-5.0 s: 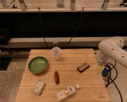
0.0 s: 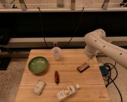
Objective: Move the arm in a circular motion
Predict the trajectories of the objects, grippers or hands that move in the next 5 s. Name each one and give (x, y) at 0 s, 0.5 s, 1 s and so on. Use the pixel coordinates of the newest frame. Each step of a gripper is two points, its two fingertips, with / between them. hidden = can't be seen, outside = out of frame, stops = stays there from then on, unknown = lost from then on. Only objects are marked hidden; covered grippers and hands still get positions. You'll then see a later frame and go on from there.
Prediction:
robot's right gripper: (91, 67)/(84, 56) (90, 68)/(82, 56) (89, 68)/(81, 56) (89, 68)/(80, 57) (88, 68)/(79, 57) (88, 67)/(78, 57) (87, 67)/(77, 58) (87, 67)/(77, 58) (87, 67)/(76, 58) stops

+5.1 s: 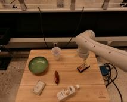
robot's right gripper: (87, 67)/(75, 59) (87, 67)/(75, 59) (87, 67)/(75, 59) (87, 66)/(74, 59) (87, 66)/(74, 60) (87, 66)/(74, 60) (87, 66)/(74, 60) (87, 66)/(74, 61) (87, 66)/(73, 60) (83, 65)/(69, 60) (80, 68)/(66, 64)

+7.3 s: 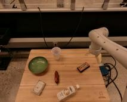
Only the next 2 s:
robot's right gripper: (97, 63)/(84, 56) (91, 61)/(79, 55) (85, 61)/(73, 56) (76, 64)/(63, 60) (74, 72)/(59, 69)

